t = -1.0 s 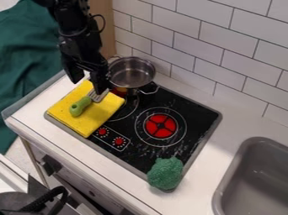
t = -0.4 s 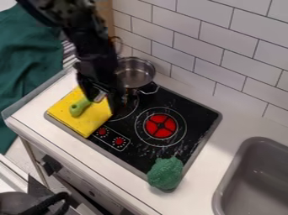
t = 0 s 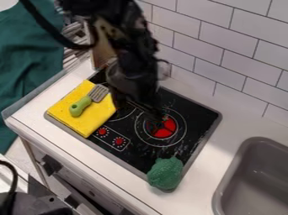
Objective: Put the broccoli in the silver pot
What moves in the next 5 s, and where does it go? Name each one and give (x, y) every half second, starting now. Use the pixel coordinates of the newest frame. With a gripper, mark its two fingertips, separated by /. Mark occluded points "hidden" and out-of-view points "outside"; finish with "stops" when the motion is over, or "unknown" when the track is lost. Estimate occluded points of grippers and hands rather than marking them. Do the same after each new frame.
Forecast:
green toy broccoli: (165, 173) (160, 177) (154, 182) (154, 185) (158, 185) (162, 183) (139, 174) (127, 171) stops
black robot gripper: (120, 114)/(153, 132) (128, 137)/(161, 154) (137, 160)/(169, 176) (143, 176)/(178, 192) (147, 178)/(181, 193) (151, 176)/(184, 191) (152, 145)/(170, 154) (151, 126)/(159, 130) (140, 127)/(152, 135) (116, 140)/(146, 160) (108, 148)/(142, 167)

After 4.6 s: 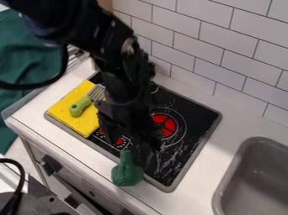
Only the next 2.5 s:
green toy broccoli: (127, 171) (126, 171) (124, 171) (121, 165) (122, 143) (133, 99)
black robot gripper: (111, 143)/(145, 165) (108, 149)/(141, 167) (110, 153)/(137, 166) (119, 150)/(135, 156) (125, 128)/(138, 134) (140, 88)/(150, 92)

